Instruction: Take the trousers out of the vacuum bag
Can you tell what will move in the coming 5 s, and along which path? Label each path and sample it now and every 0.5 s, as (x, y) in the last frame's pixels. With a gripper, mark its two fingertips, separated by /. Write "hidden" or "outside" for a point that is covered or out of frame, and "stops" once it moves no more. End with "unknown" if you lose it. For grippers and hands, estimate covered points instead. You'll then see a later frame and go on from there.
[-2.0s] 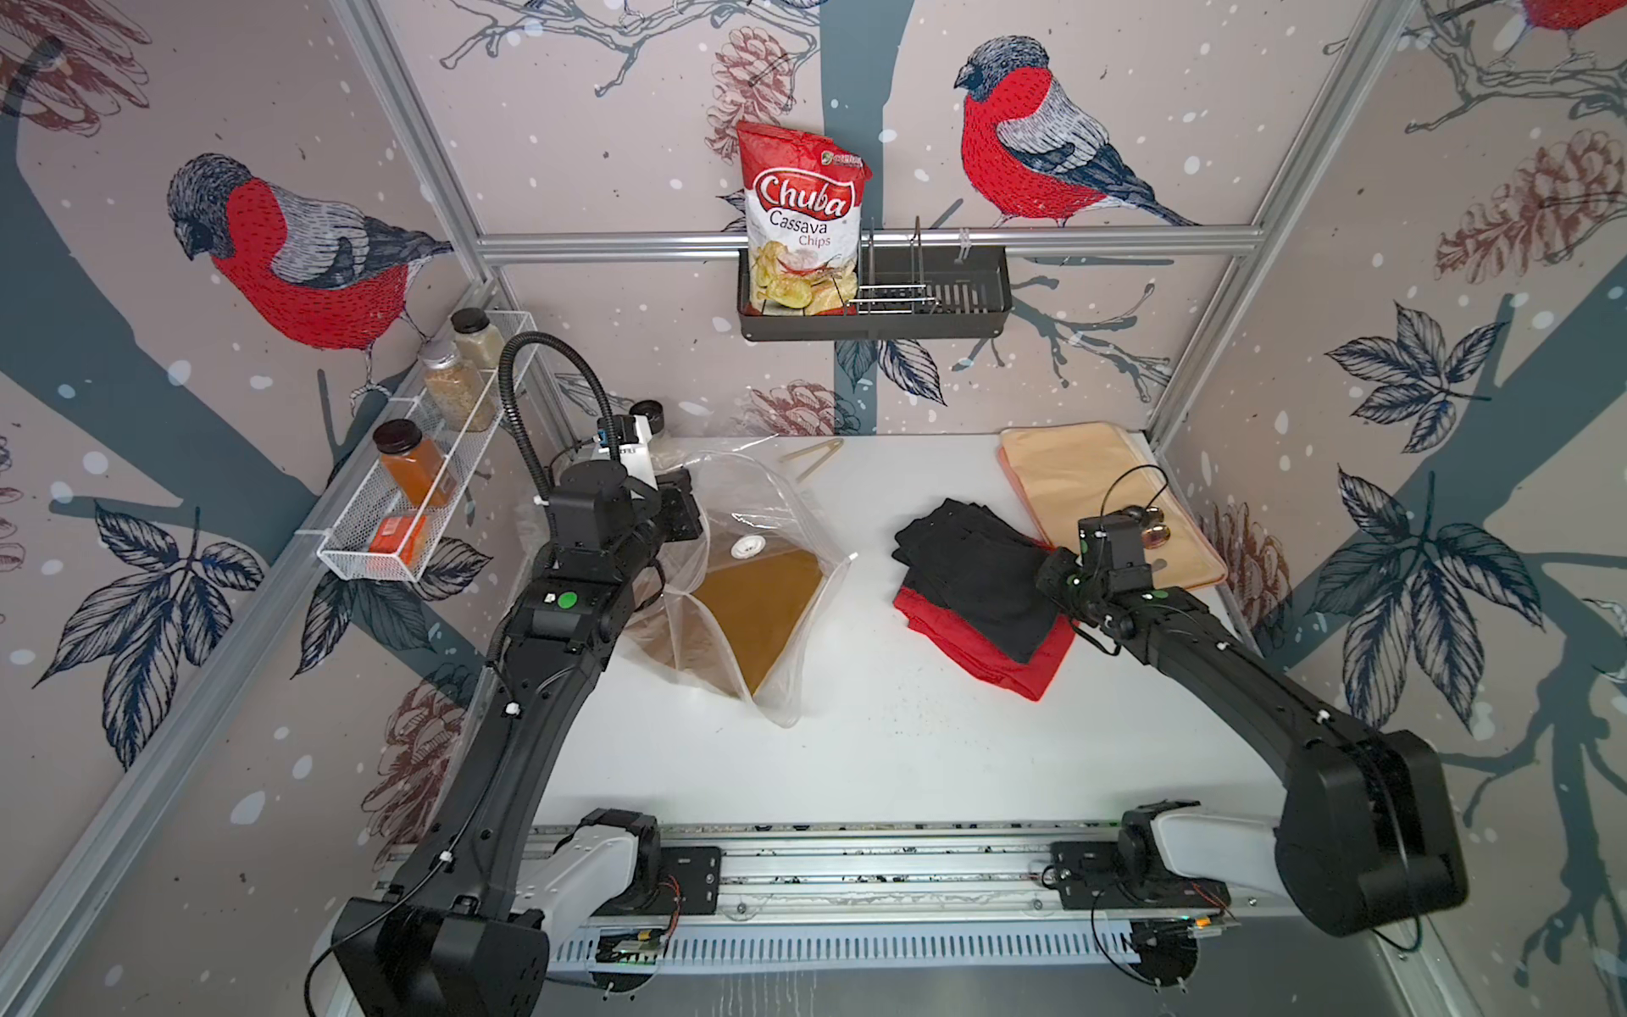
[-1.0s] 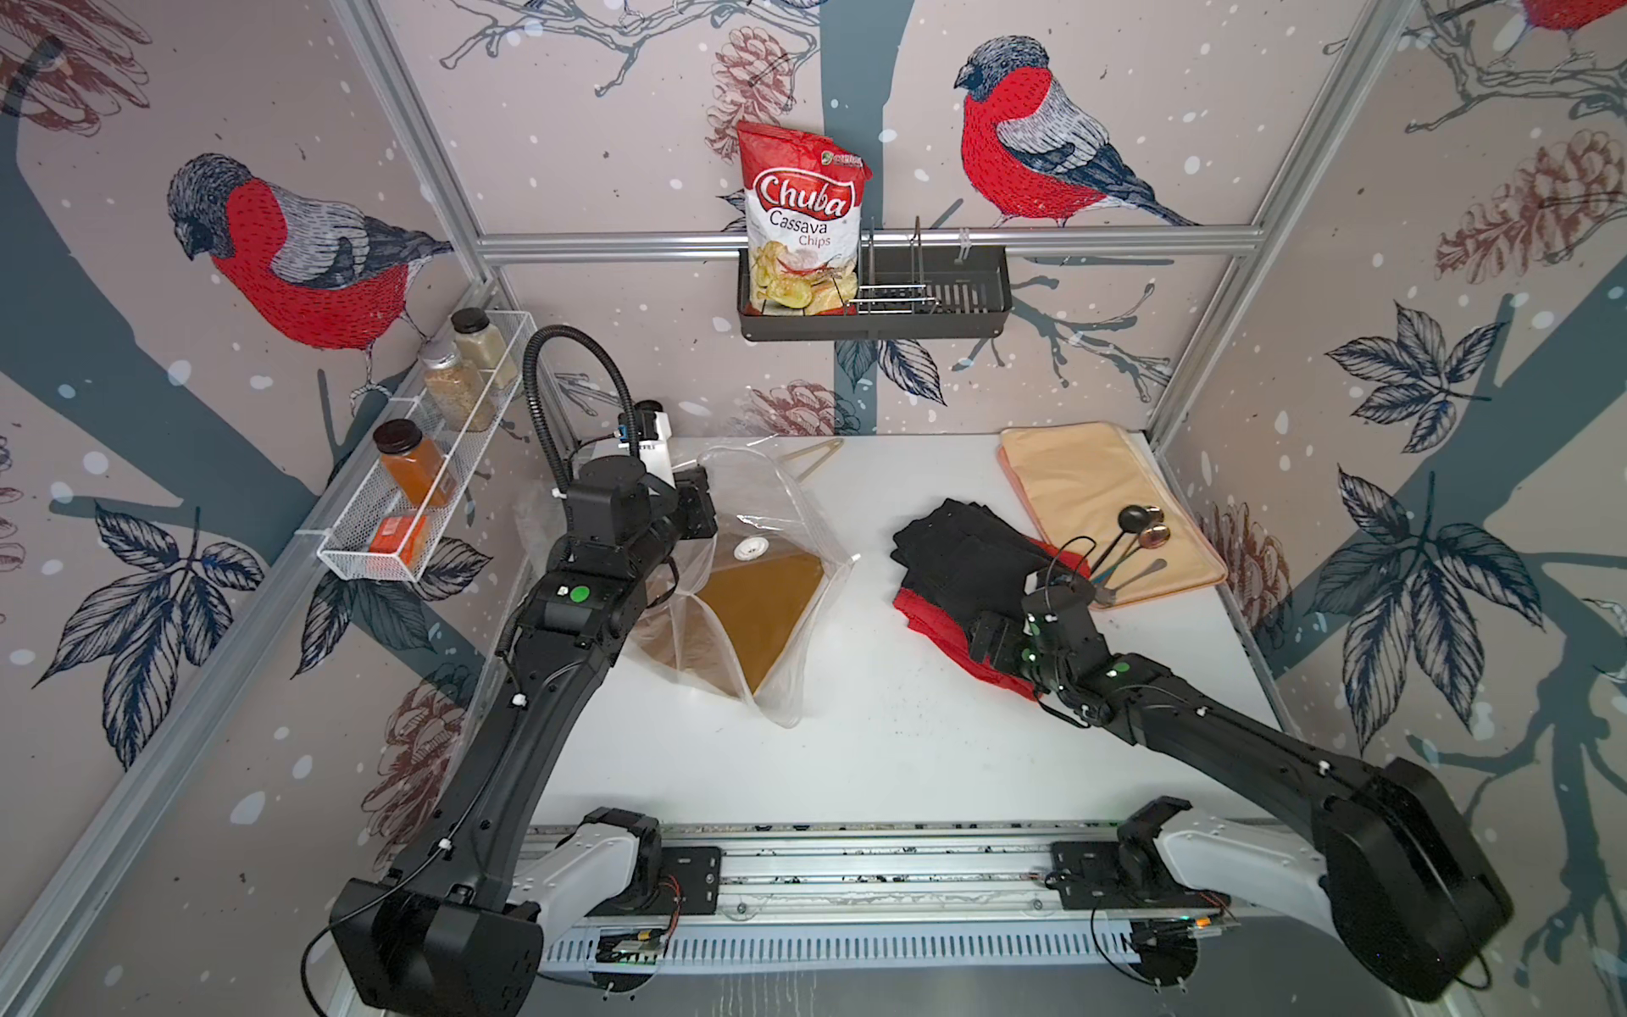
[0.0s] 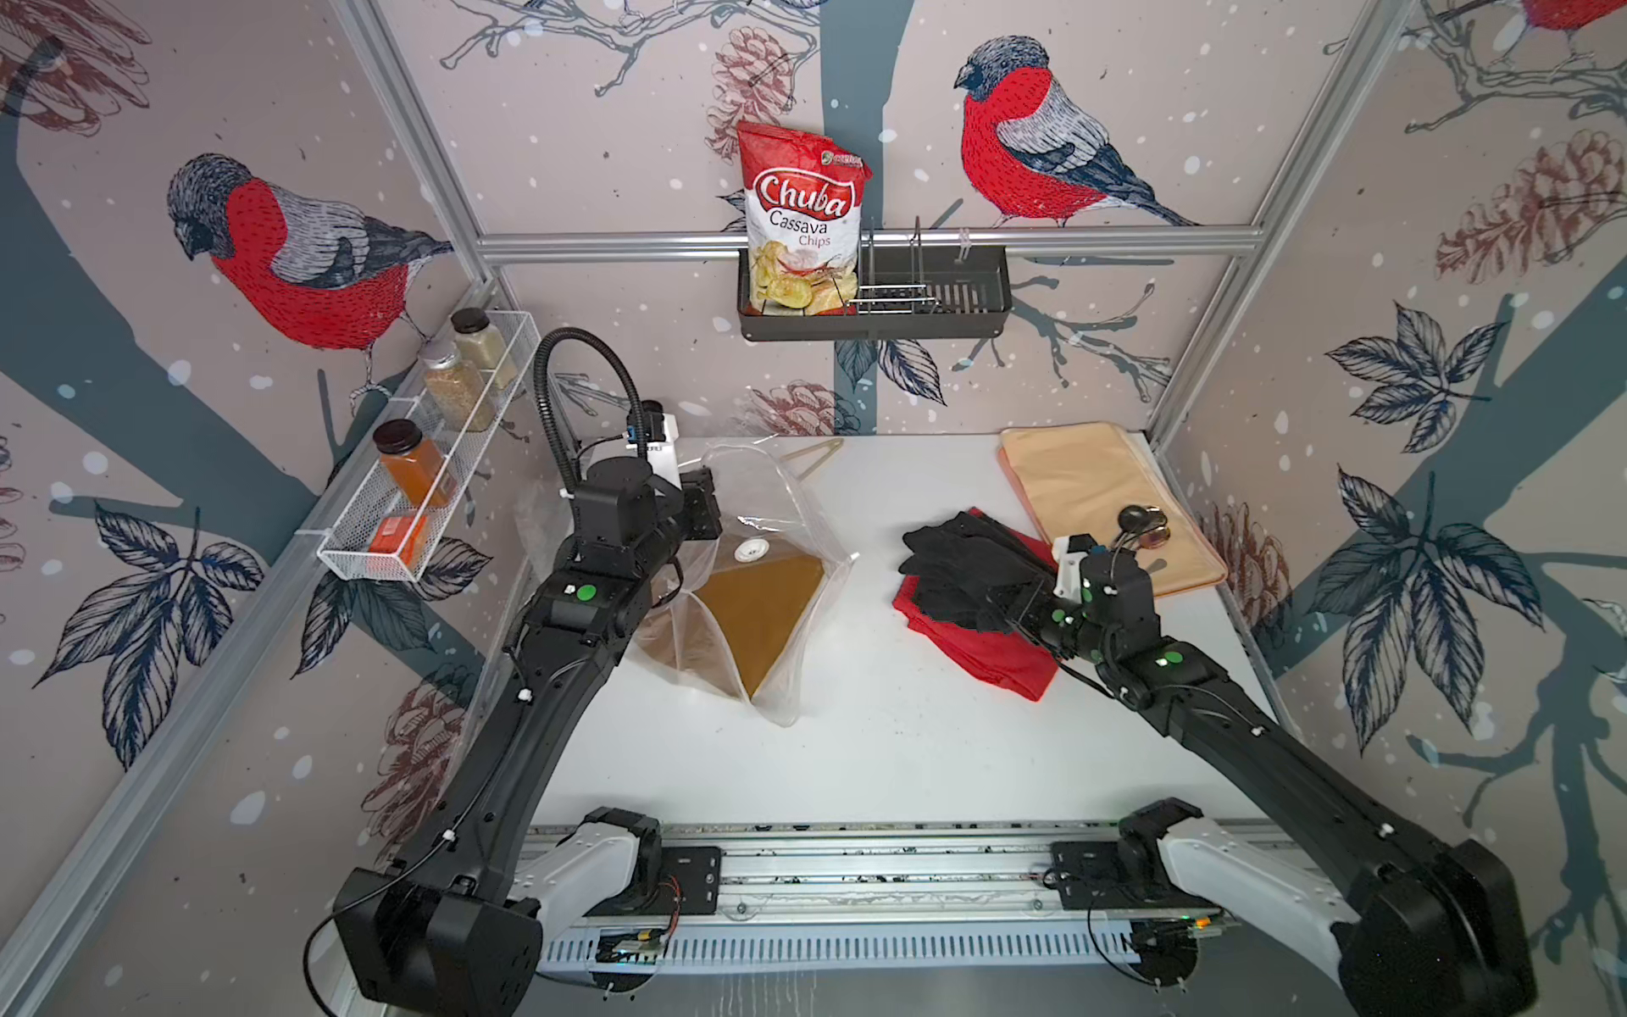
black folded garment: (979, 575) (979, 588) (981, 592) (985, 601) (988, 603) (989, 603) (989, 602) (993, 599) (1009, 582) stops
robot's right gripper: (991, 592)/(995, 596) (975, 633)/(1004, 653) (986, 617)/(1026, 638) (1035, 583)/(1077, 618) (1066, 612)/(1103, 655) (1066, 632)/(1099, 676) (1063, 611)/(1086, 647) (1080, 587)/(1084, 592) (1086, 520)/(1090, 524) (1098, 553)/(1120, 574) (1080, 523)/(1119, 545)

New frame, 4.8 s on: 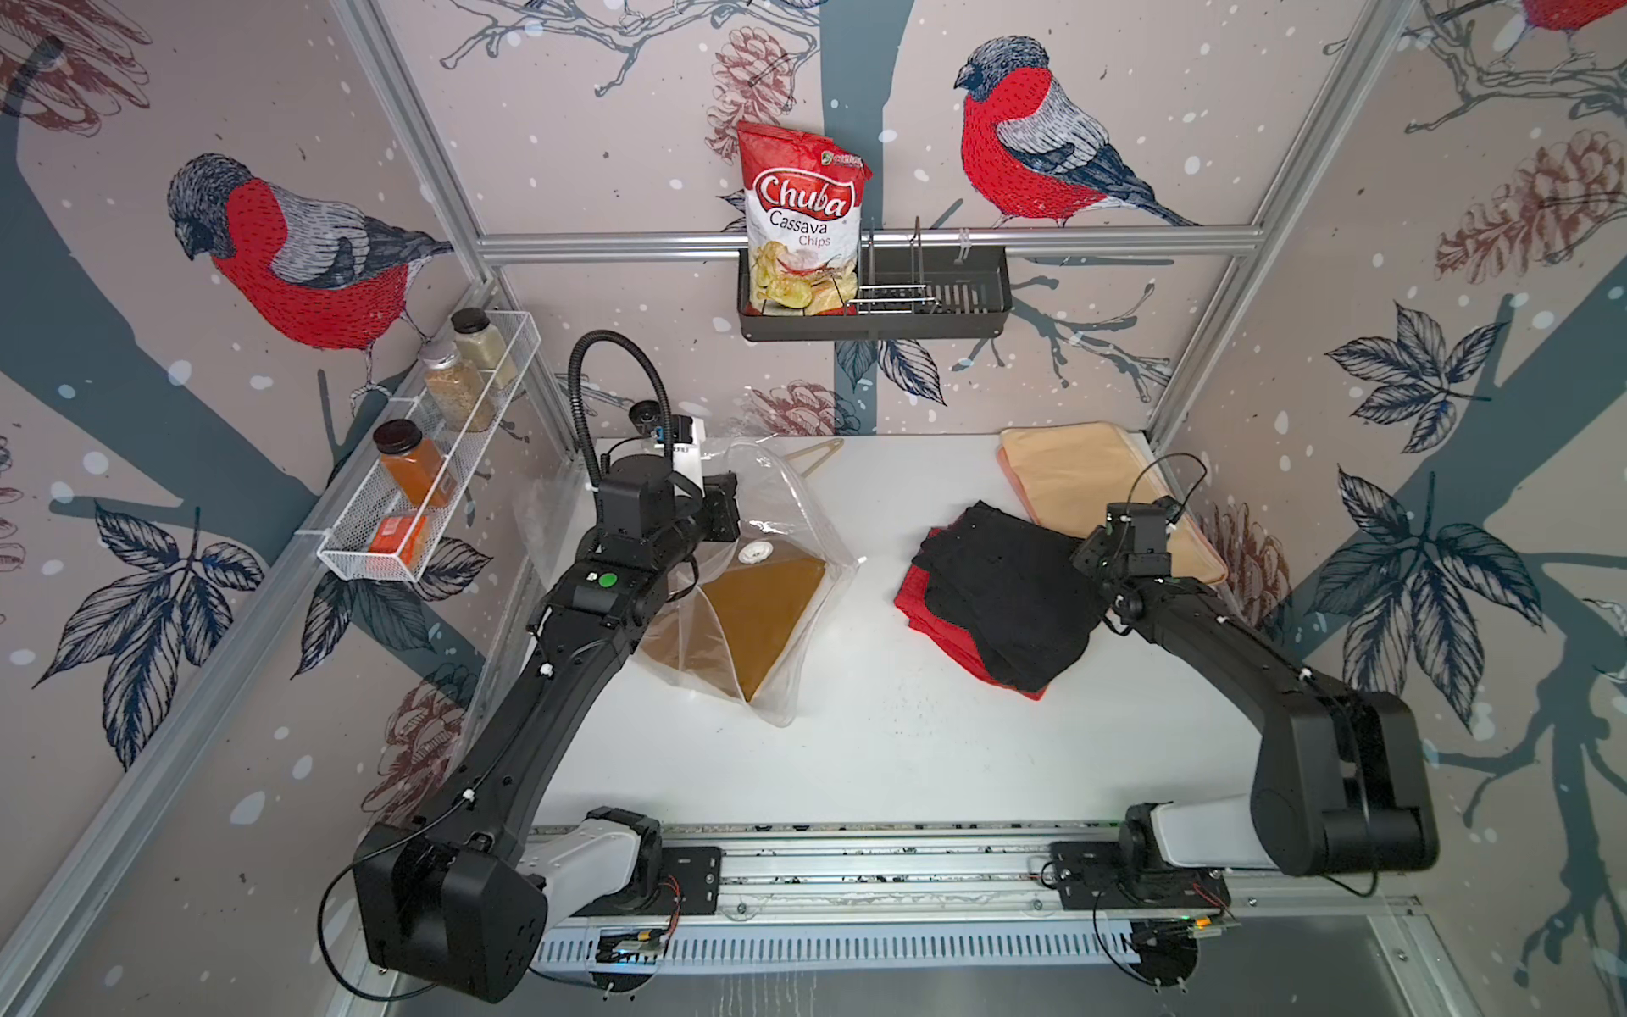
mustard brown trousers: (735, 613) (736, 612) (747, 608) (761, 603) (772, 599) (775, 597) (773, 597) (769, 594) stops
robot's left gripper: (733, 479)/(735, 479) (742, 478)/(743, 478) (798, 472)/(800, 472) (826, 502)/(828, 502) (848, 534)/(849, 535) (877, 531)/(878, 531) (878, 527)/(879, 528) (872, 515)/(874, 515) (866, 521)/(868, 522) (862, 527)/(863, 528) (842, 529)/(843, 529)
robot's right gripper: (1090, 543)/(1123, 566) (1014, 518)/(1053, 531) (867, 549)/(904, 550) (860, 571)/(894, 575) (837, 579)/(869, 587) (826, 590)/(857, 602) (842, 593)/(871, 608) (814, 584)/(838, 600) (805, 583)/(819, 594) (790, 593)/(797, 597) (800, 582)/(804, 584)

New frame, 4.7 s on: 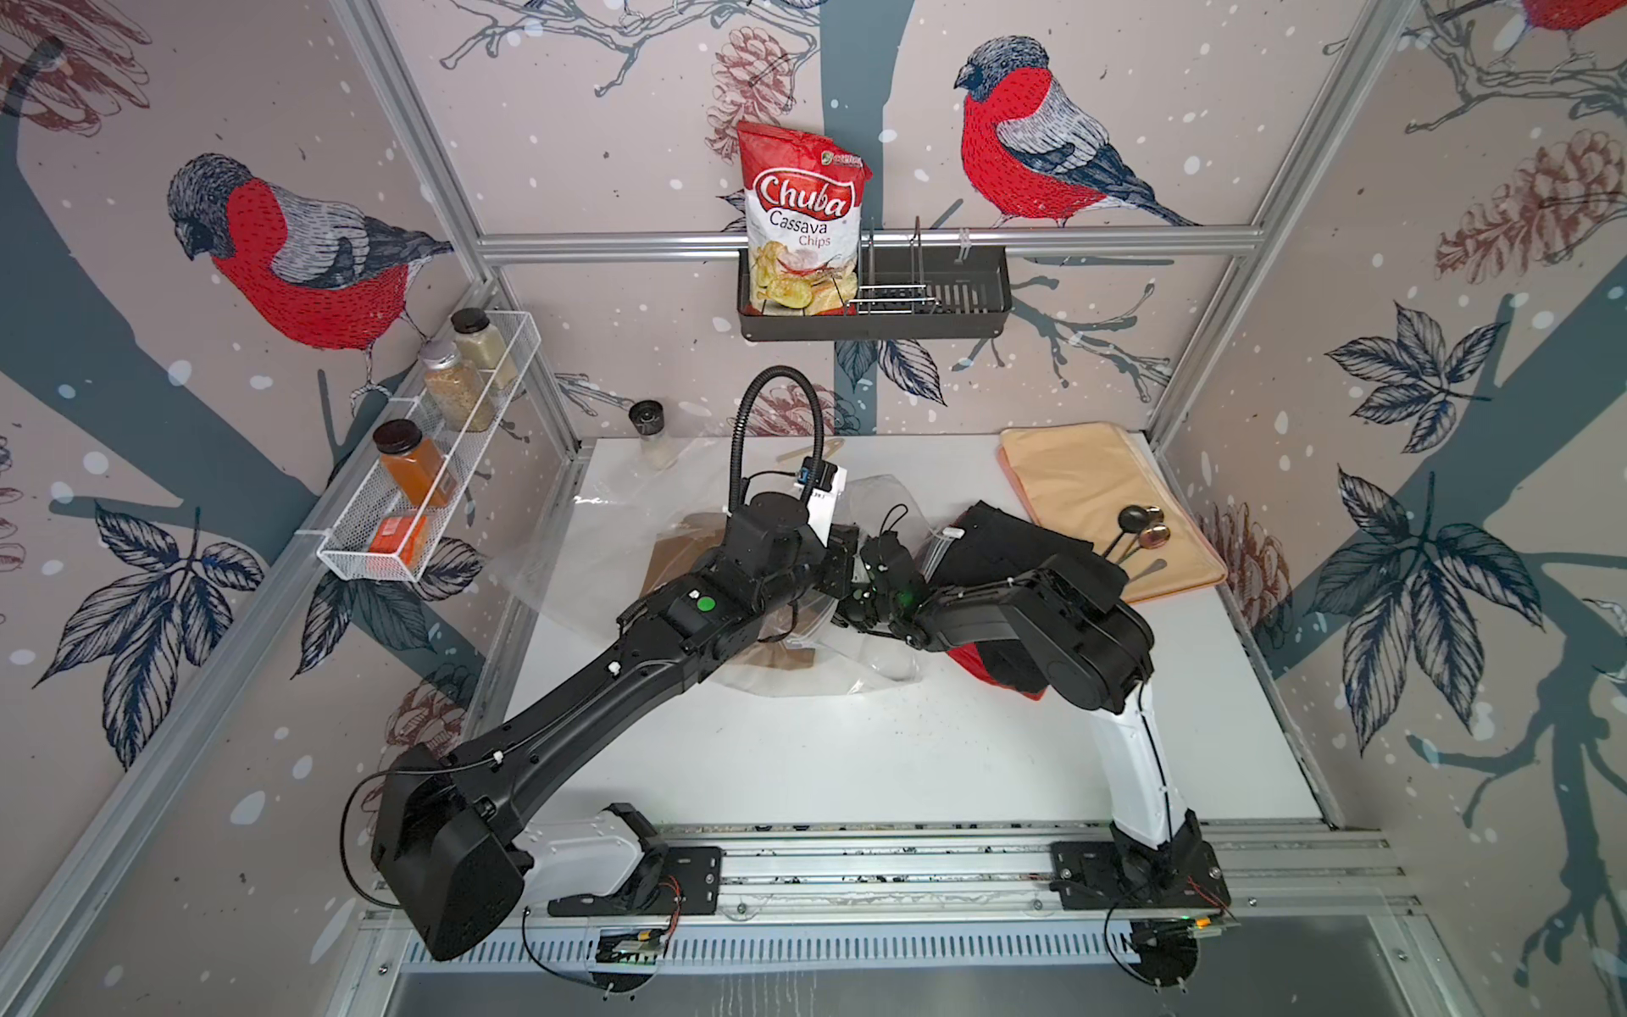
mustard brown trousers: (747, 592) (773, 585) (807, 573) (848, 552) (872, 524) (872, 498) (879, 458) (913, 416) (935, 416) (948, 434) (990, 504)
clear vacuum bag: (717, 567) (719, 567) (723, 567) (726, 567) (723, 569) (721, 574) (717, 581) (708, 594) (701, 604) stops
robot's left gripper: (853, 531)/(855, 531) (838, 532)/(839, 532) (832, 524)/(833, 524) (834, 535)/(835, 535) (852, 548)/(852, 548) (859, 560)/(860, 560) (813, 590)/(814, 590) (796, 618)/(797, 619) (771, 627)/(772, 627) (756, 615)/(757, 615) (753, 604)/(755, 604)
robot's right gripper: (800, 598)/(803, 601) (818, 569)/(823, 570) (846, 555)/(851, 556) (870, 523)/(876, 524) (866, 504)/(872, 504) (863, 479)/(868, 479) (931, 360)/(935, 362) (956, 328)/(960, 330) (961, 339)/(965, 341) (946, 350)/(950, 352) (1047, 495)/(1051, 498)

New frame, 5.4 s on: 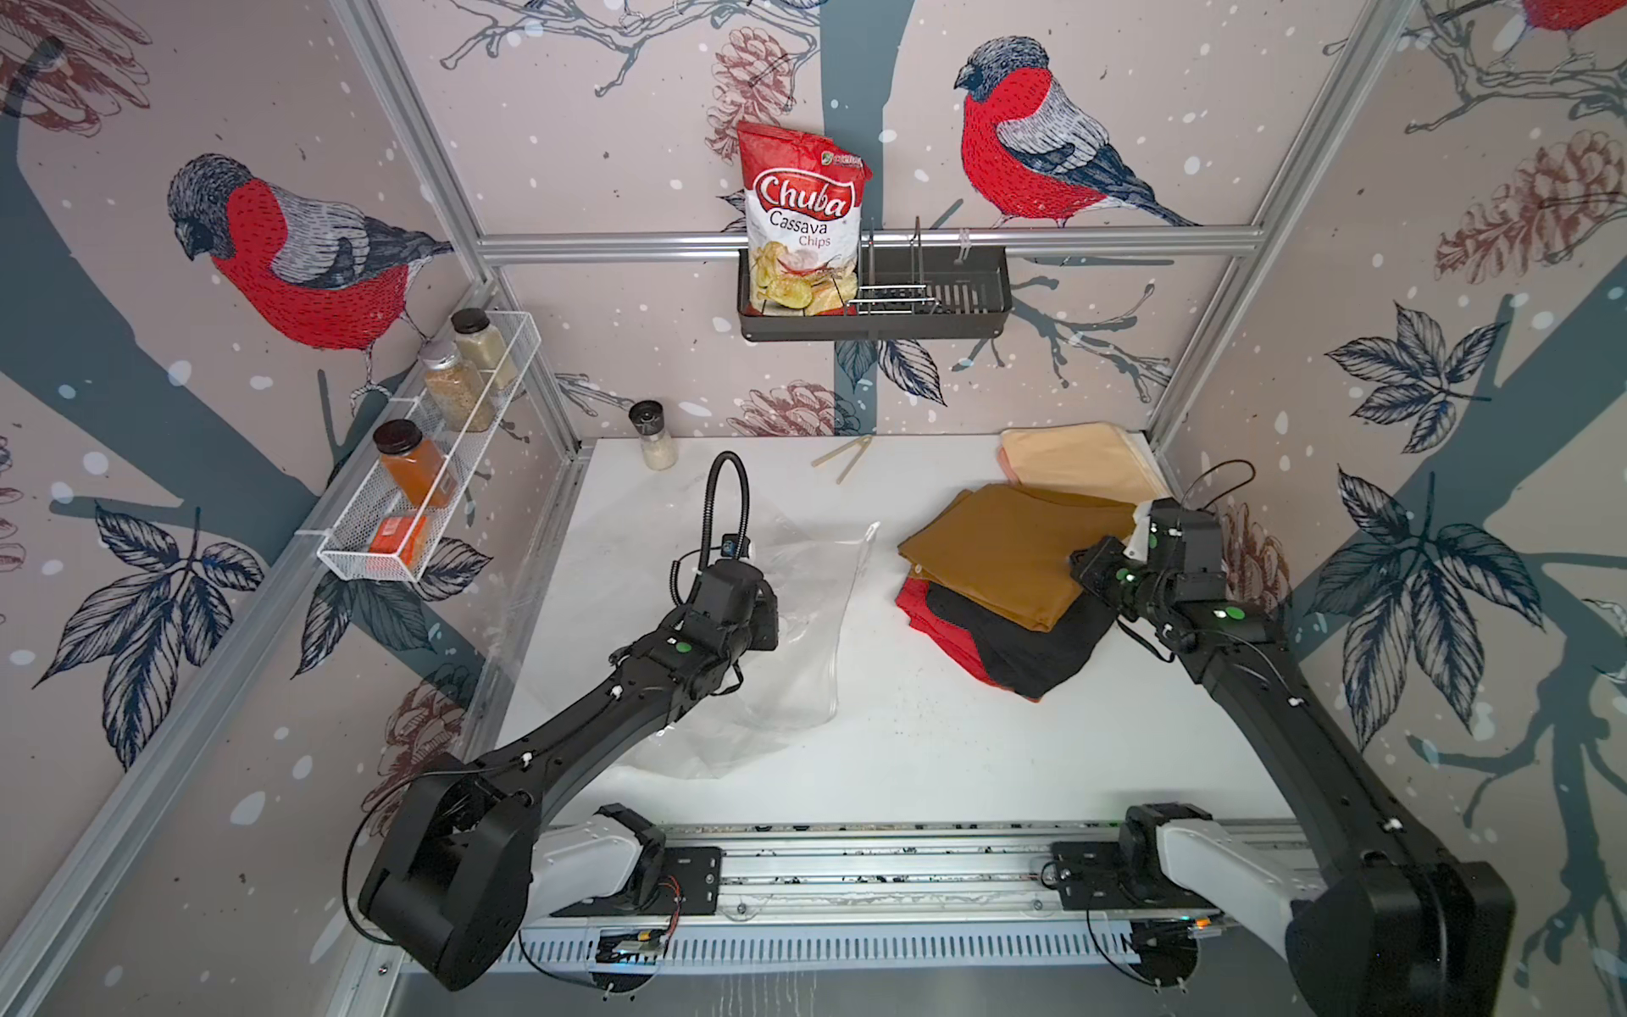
mustard brown trousers: (1014, 549) (1017, 567) (1012, 577) stops
clear vacuum bag: (694, 615) (694, 615) (696, 607) (702, 592) (716, 578) (731, 570) stops
robot's left gripper: (757, 603)/(759, 603) (759, 602)/(760, 602) (759, 595)/(761, 595) (771, 562)/(772, 562) (800, 538)/(801, 538) (822, 542)/(823, 542) (844, 525)/(846, 526) (833, 539)/(856, 543) (815, 516)/(864, 529) (795, 508)/(852, 524) (739, 509)/(798, 516)
robot's right gripper: (1073, 556)/(1077, 559) (1079, 603)/(1084, 608) (1066, 588)/(1113, 633) (1011, 542)/(1069, 568) (1001, 530)/(1061, 549) (992, 528)/(1054, 540) (993, 529)/(1053, 542) (1000, 529)/(1061, 543) (1015, 512)/(1076, 527) (1020, 506)/(1082, 520) (1034, 502)/(1097, 516)

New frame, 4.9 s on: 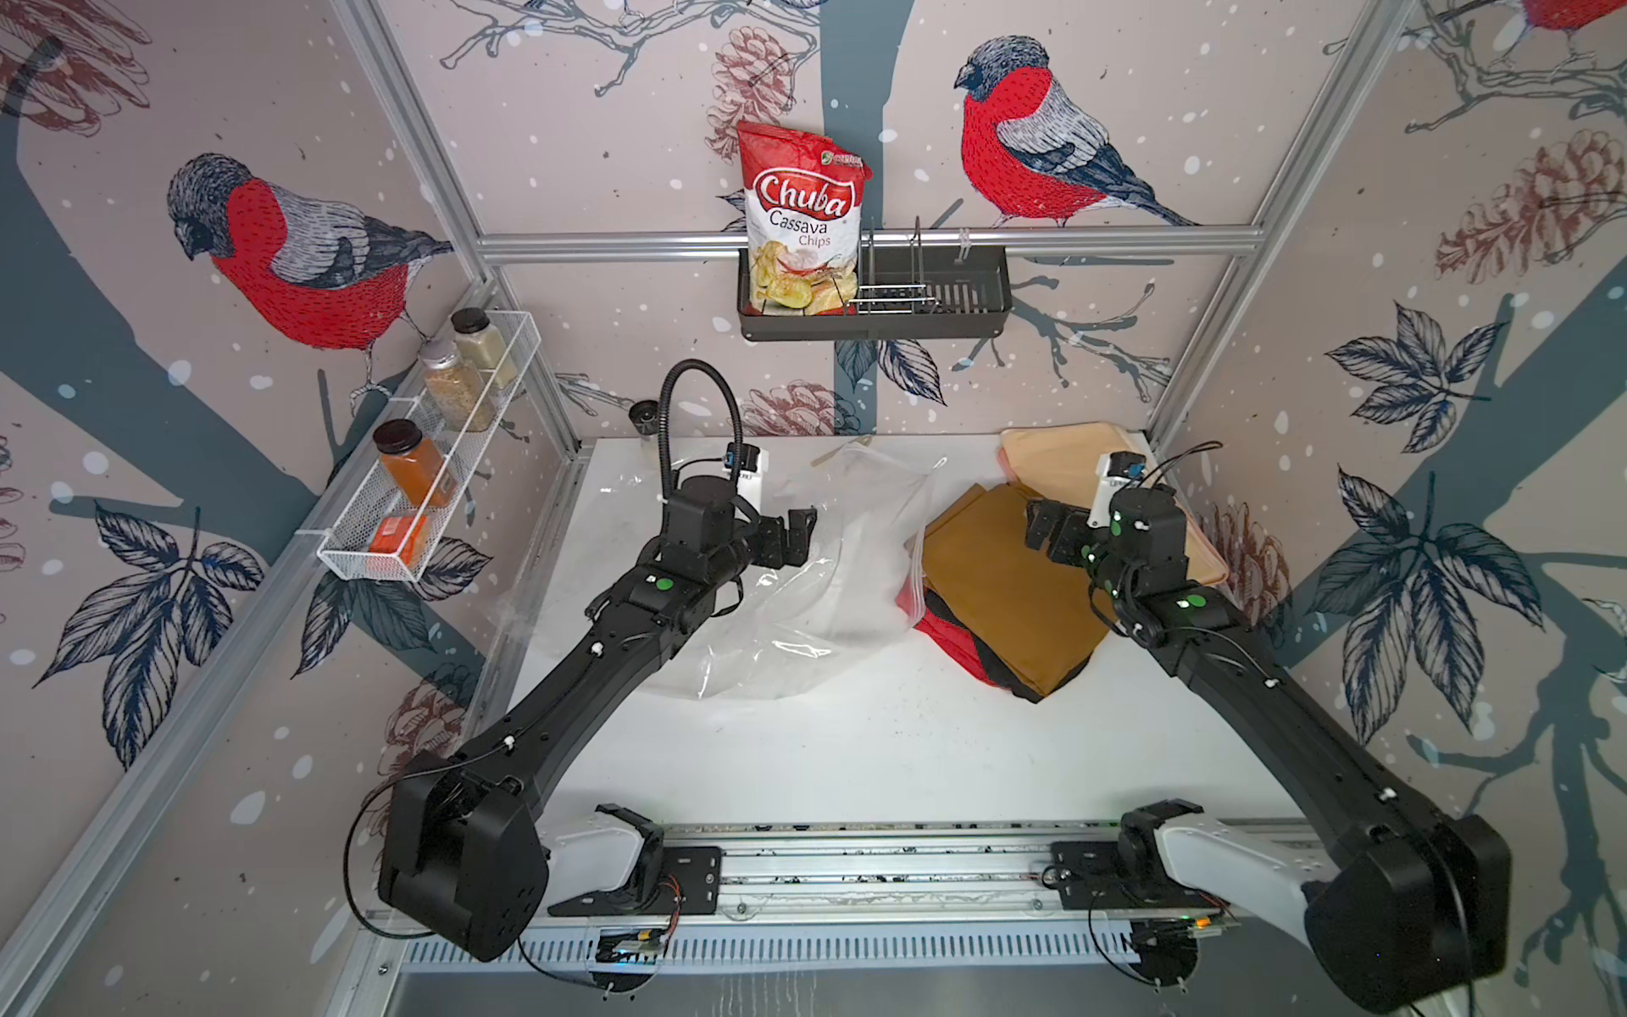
robot's left gripper: (755, 506)/(813, 515) (693, 517)/(751, 516) (650, 553)/(706, 545) (630, 576)/(688, 569) stops
robot's right gripper: (1031, 503)/(1094, 517) (1042, 501)/(1106, 514) (1063, 520)/(1125, 533) (1082, 545)/(1143, 561) (1086, 568)/(1148, 584) (1084, 566)/(1147, 579) stops

